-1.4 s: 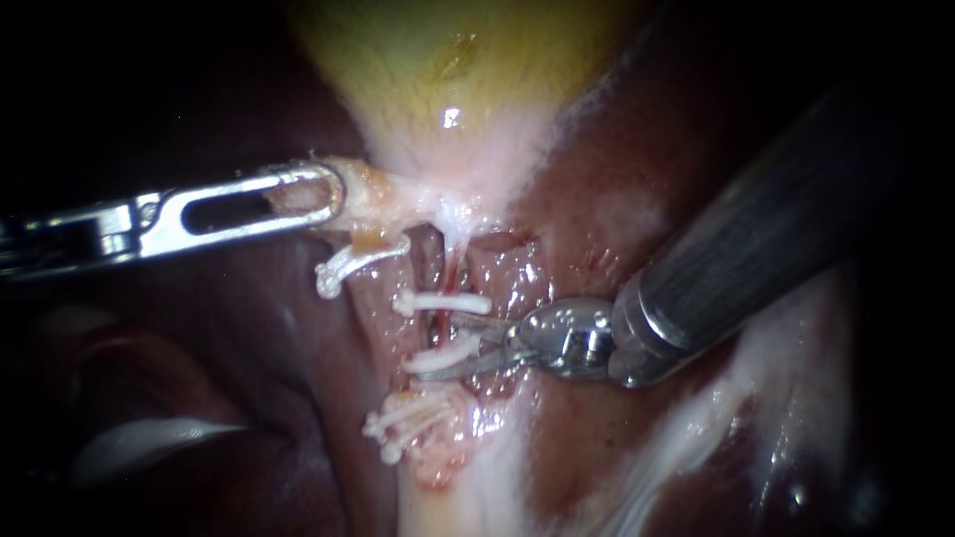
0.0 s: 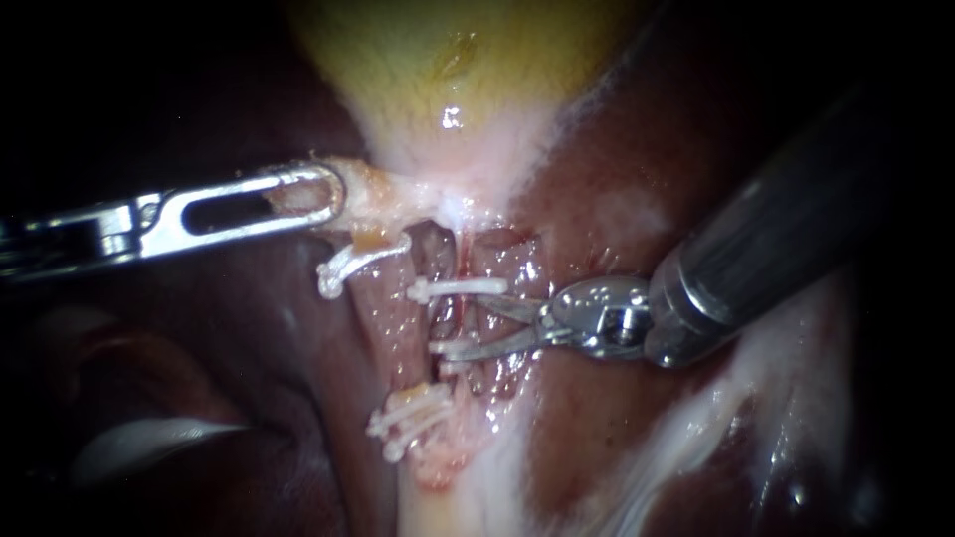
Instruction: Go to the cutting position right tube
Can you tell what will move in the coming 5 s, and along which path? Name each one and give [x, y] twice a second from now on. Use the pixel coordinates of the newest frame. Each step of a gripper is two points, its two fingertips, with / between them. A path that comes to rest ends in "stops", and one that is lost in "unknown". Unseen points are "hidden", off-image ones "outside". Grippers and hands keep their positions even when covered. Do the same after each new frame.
right gripper: [461, 297]/[443, 358] [483, 290]/[463, 351] [501, 287]/[478, 346] [502, 294]/[477, 351] [507, 295]/[482, 345] [485, 302]/[466, 345] [456, 310]/[444, 348] [435, 315]/[431, 354] [425, 317]/[435, 362] [414, 314]/[432, 362] [388, 305]/[408, 352]

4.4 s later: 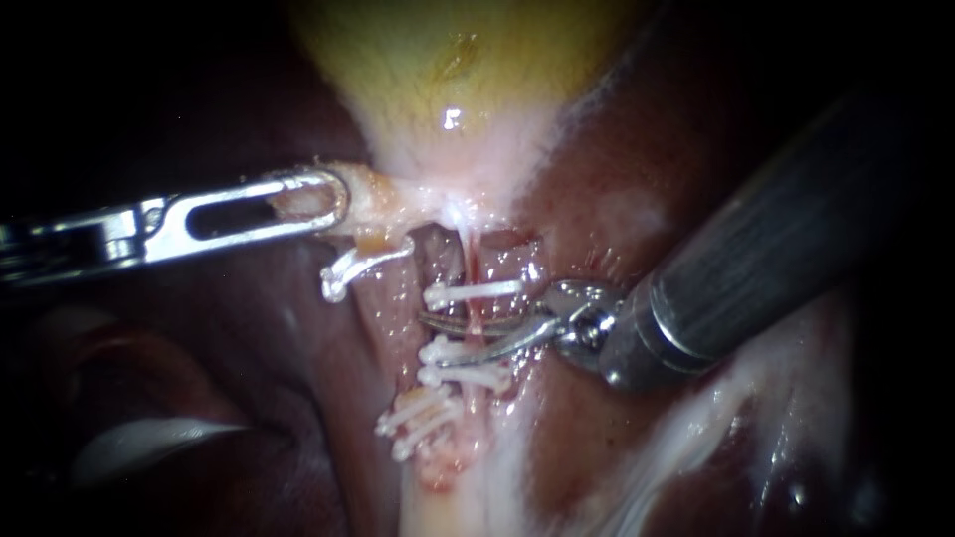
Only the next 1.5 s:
thin red tube with white clips: [472, 319] [457, 317] [445, 315] [445, 315]
right gripper: [419, 316]/[437, 364] [394, 307]/[413, 354] [373, 300]/[394, 346] [373, 298]/[394, 345]

